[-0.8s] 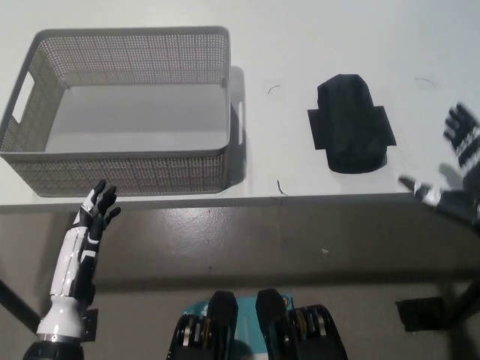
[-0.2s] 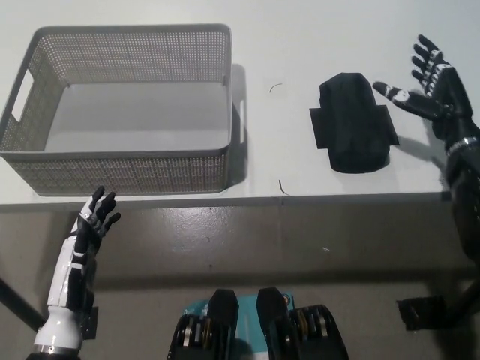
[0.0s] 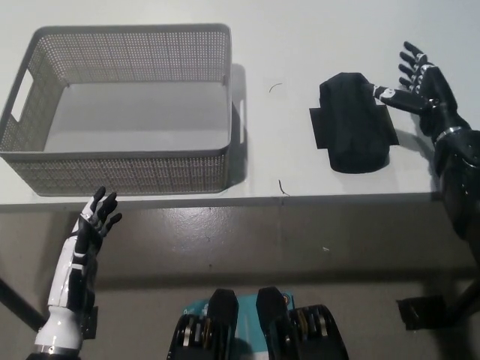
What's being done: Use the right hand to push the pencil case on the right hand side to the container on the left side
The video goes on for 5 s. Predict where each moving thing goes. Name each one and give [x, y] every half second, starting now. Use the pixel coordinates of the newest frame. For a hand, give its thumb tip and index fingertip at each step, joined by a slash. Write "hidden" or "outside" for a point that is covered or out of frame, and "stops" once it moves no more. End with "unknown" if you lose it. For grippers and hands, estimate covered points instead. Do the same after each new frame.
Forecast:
black pencil case: [352, 123] [352, 123] [324, 127] [275, 134] [254, 137] [261, 136] stops
left robot hand: [82, 218]/[103, 187] [80, 216]/[101, 185] [79, 215]/[101, 184] [79, 214]/[101, 184] [78, 212]/[99, 182] [77, 211]/[98, 181] [77, 211]/[98, 181] [77, 212]/[99, 182] [77, 202]/[99, 172] [77, 193]/[99, 163] [77, 192]/[101, 162]
right robot hand: [368, 88]/[405, 43] [346, 104]/[385, 67] [309, 115]/[349, 80] [256, 123]/[294, 88] [231, 127]/[268, 92] [235, 118]/[274, 77] [251, 94]/[296, 45] [278, 117]/[331, 57] [321, 203]/[378, 129] [333, 258]/[384, 175] [325, 268]/[371, 183]

